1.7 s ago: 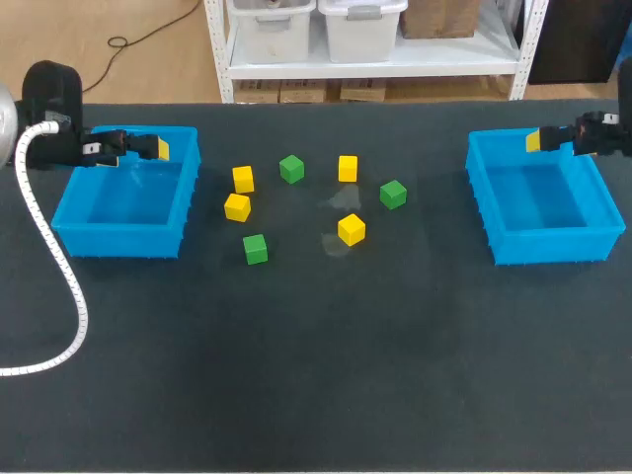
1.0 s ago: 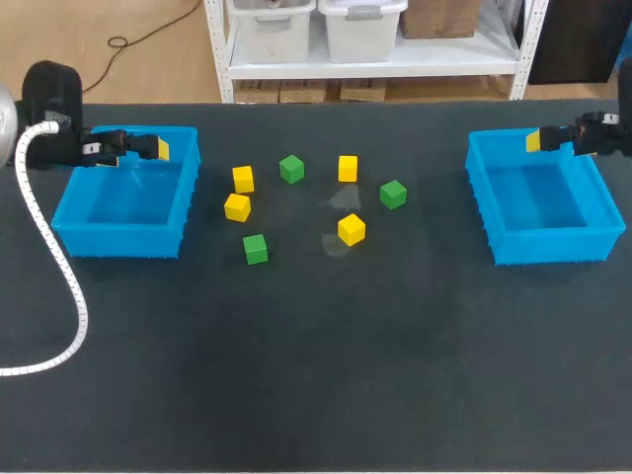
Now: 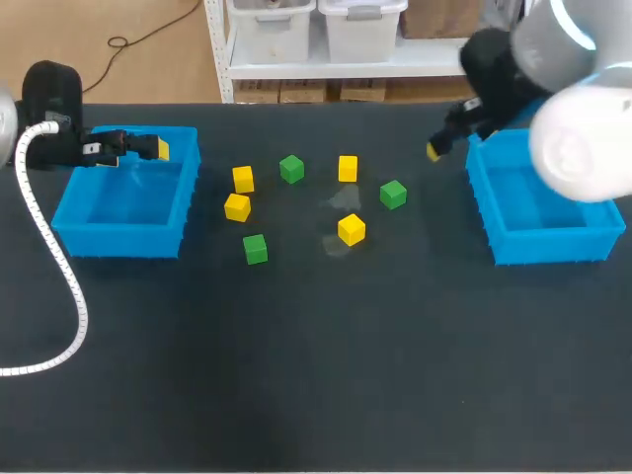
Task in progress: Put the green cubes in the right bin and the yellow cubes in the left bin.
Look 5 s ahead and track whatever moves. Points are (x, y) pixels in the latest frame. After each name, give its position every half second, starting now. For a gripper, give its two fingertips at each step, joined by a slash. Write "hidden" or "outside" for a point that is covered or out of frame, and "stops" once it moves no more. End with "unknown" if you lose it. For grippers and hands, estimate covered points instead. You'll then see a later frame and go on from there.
green cube: (393, 195) (393, 195) (393, 195) (402, 189) (429, 150) (510, 151) (516, 206) hidden hidden hidden hidden
robot's right gripper: (438, 154)/(484, 135) (396, 182)/(438, 161) (380, 196)/(421, 176) (389, 199)/(413, 189) (410, 158)/(426, 151) (512, 136)/(532, 135) (445, 149)/(495, 138) (326, 209)/(374, 189) (274, 234)/(323, 215) (242, 256)/(290, 233) (242, 263)/(286, 242)

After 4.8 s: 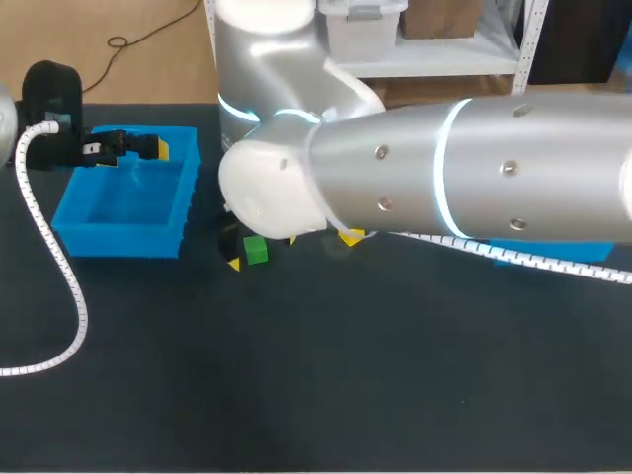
green cube: (255, 249) (261, 244) (308, 181) (419, 146) (536, 157) (554, 201) (554, 201) (554, 201) hidden (554, 201) (554, 201)
robot's right gripper: (240, 265)/(287, 241) (250, 257)/(273, 245) (290, 195)/(307, 187) (425, 123)/(445, 121) (524, 161)/(545, 165) (468, 115)/(526, 115) (364, 99)/(414, 77) (301, 138)/(334, 104) (289, 129)/(322, 100) (292, 135)/(325, 106) (283, 160)/(314, 130)

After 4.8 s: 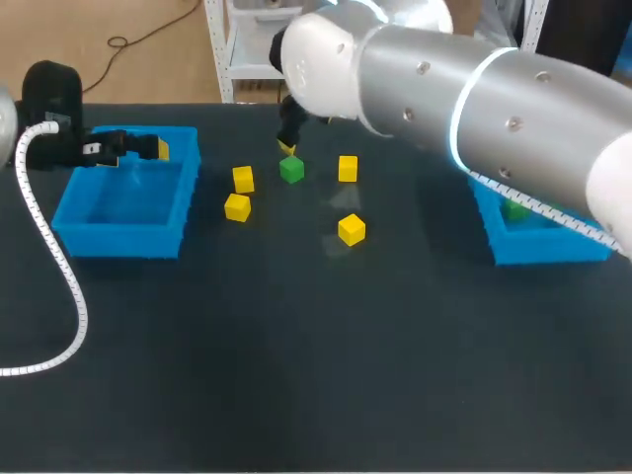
green cube: (291, 169) (291, 169) (291, 169) hidden hidden (411, 106) (472, 150) (520, 185) (512, 183) (503, 181) (502, 181)
robot's left gripper: (117, 162)/(164, 156) (117, 162)/(164, 156) (117, 162)/(164, 156) (117, 162)/(164, 156) (117, 162)/(164, 156) (117, 162)/(164, 156) (117, 162)/(164, 156) (117, 162)/(164, 156) (117, 162)/(164, 156) (117, 162)/(164, 156) (158, 155)/(204, 160)
robot's right gripper: (290, 150)/(322, 122) (276, 178)/(307, 149) (277, 181)/(309, 153) (284, 179)/(306, 161) (310, 139)/(323, 130) (420, 83)/(437, 79) (516, 141)/(535, 142) (507, 172)/(539, 171) (495, 173)/(549, 172) stops

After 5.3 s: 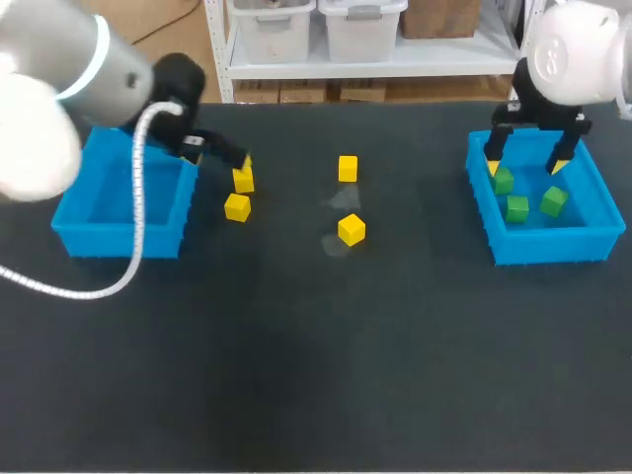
yellow cube: (237, 207) (237, 207) (237, 207) (237, 207) (225, 206) (201, 203) (176, 200) (163, 196) stops
robot's left gripper: (196, 161)/(242, 170) (224, 179)/(269, 194) (218, 193)/(263, 208) (214, 205)/(259, 220) (231, 214)/(246, 220) (225, 157)/(241, 163) (141, 161)/(159, 168) (149, 146)/(202, 162) (222, 150)/(261, 176) (234, 142)/(251, 175) (239, 161)/(252, 191)

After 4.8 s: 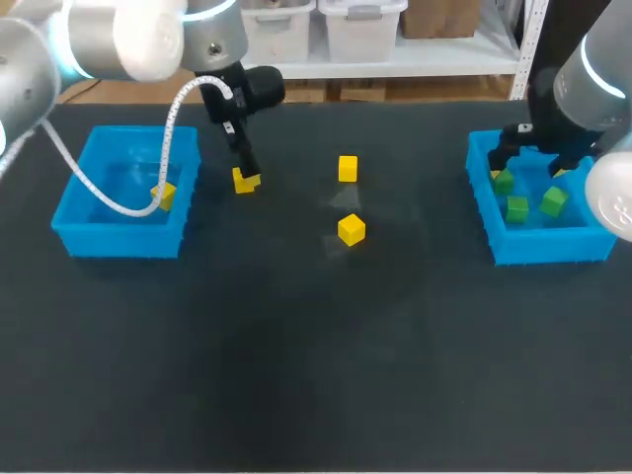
yellow cube: (243, 180) (243, 180) (244, 181) (247, 145) (178, 108) (154, 134) (146, 176) (144, 185) (144, 185) hidden hidden
robot's left gripper: (239, 153)/(252, 184) (235, 166)/(249, 194) (238, 178)/(248, 196) (250, 158)/(257, 168) (178, 99)/(190, 107) (120, 134)/(137, 142) (160, 92)/(202, 120) (266, 123)/(295, 154) (324, 145)/(361, 165) (331, 159)/(371, 175) (324, 166)/(360, 181)

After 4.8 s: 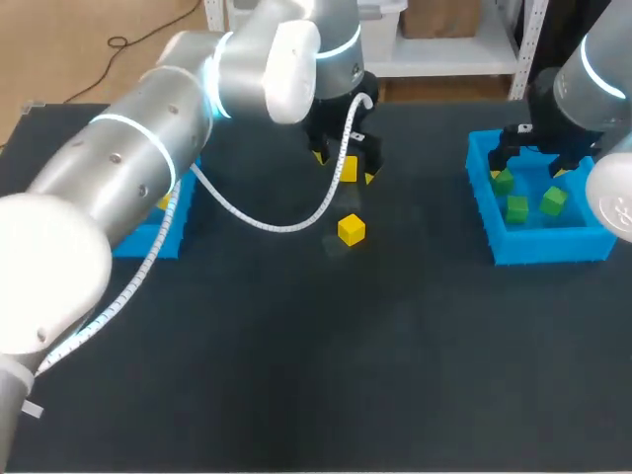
yellow cube: (348, 169) (350, 166) (328, 125) (229, 102) (158, 144) (134, 207) (129, 220) stops
yellow cube: (352, 230) (352, 230) (352, 230) (352, 230) (352, 230) (352, 230) (352, 230) (352, 230) (352, 230) (352, 230) (349, 205)
robot's left gripper: (326, 163)/(366, 181) (335, 172)/(353, 179) (340, 139)/(354, 145) (216, 84)/(235, 88) (130, 169)/(150, 170) (144, 146)/(189, 152) (278, 168)/(317, 186) (337, 207)/(359, 242) (330, 216)/(356, 252) (335, 212)/(363, 245) (346, 213)/(355, 225)

